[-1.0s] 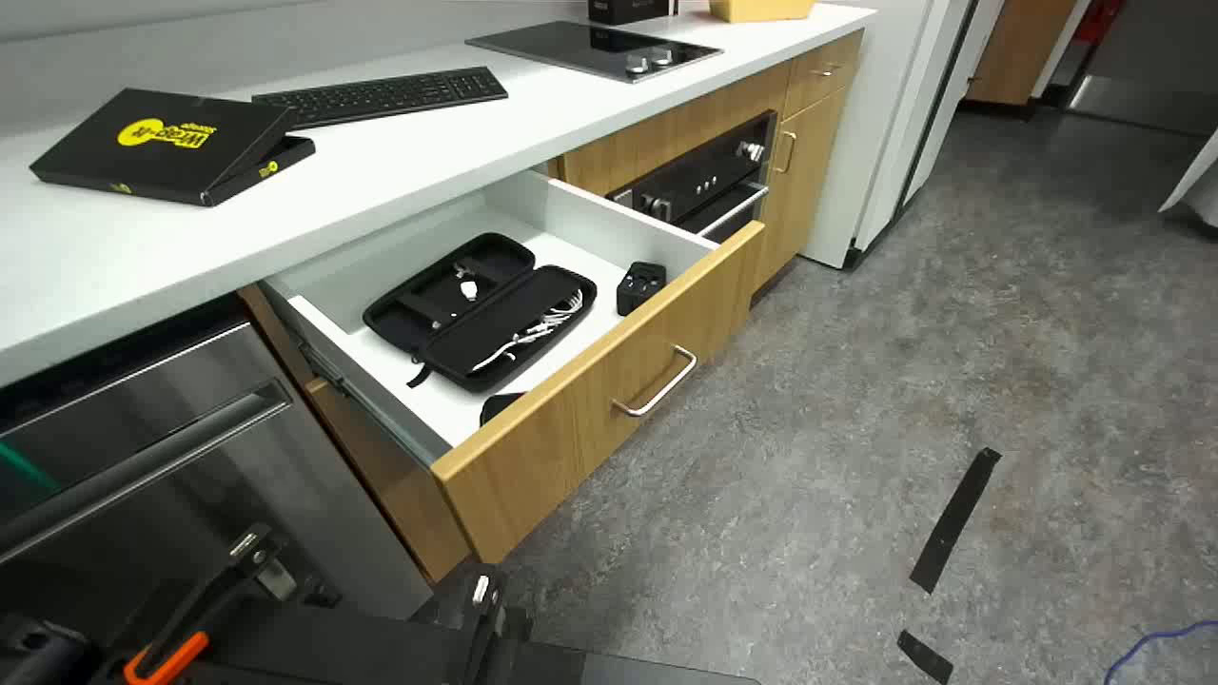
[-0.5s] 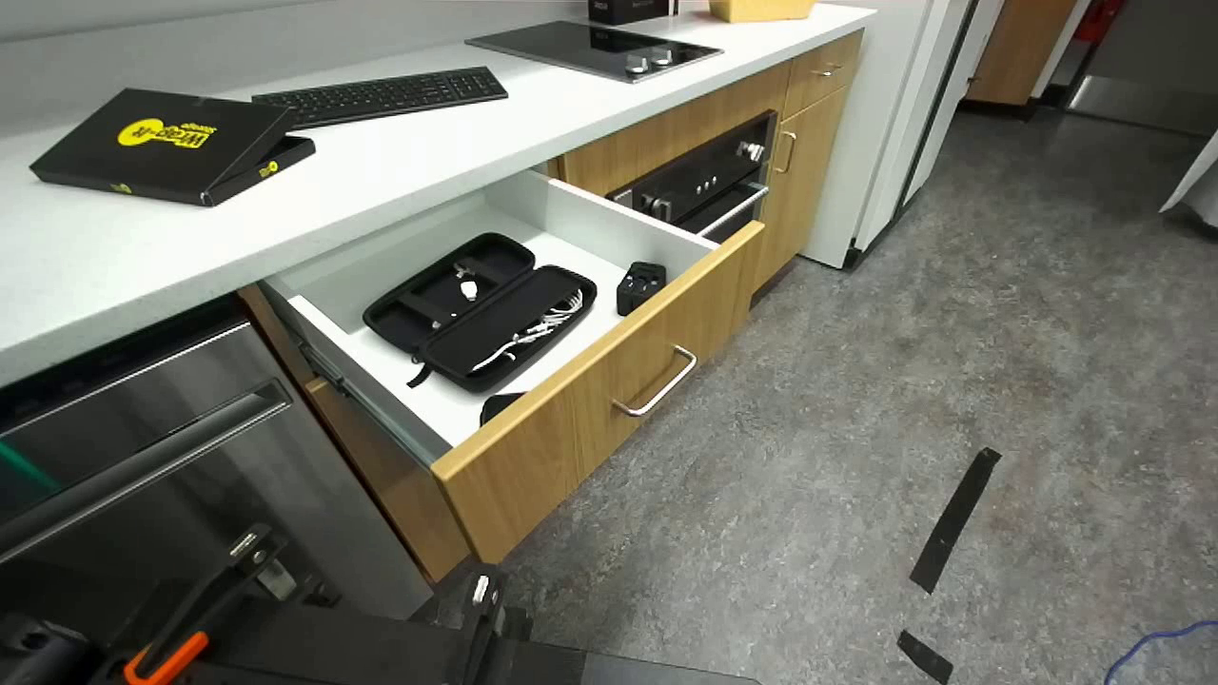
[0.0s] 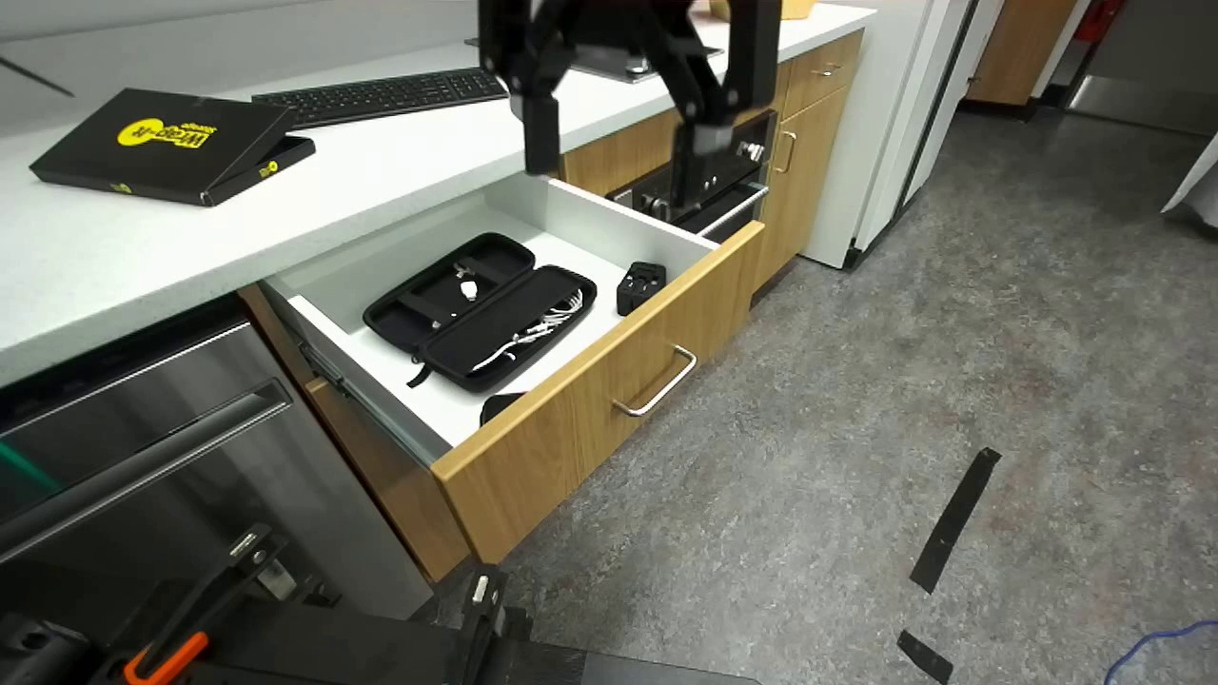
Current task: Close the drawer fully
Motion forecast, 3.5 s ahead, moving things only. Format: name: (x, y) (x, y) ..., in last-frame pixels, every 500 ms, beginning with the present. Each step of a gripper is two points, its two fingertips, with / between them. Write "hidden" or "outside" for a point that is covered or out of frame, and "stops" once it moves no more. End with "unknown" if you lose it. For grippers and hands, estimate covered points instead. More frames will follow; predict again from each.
wooden drawer with metal handle: (529, 346) (529, 346) (529, 346) (529, 346) (522, 343) (470, 315) (438, 297) (434, 295)
black robot gripper: (542, 169)/(685, 205) (589, 211)/(707, 252) (635, 253)/(730, 298) (710, 331)/(770, 379) (707, 359)/(746, 406) (633, 339)/(661, 378) (592, 310)/(620, 346) (583, 316)/(608, 352)

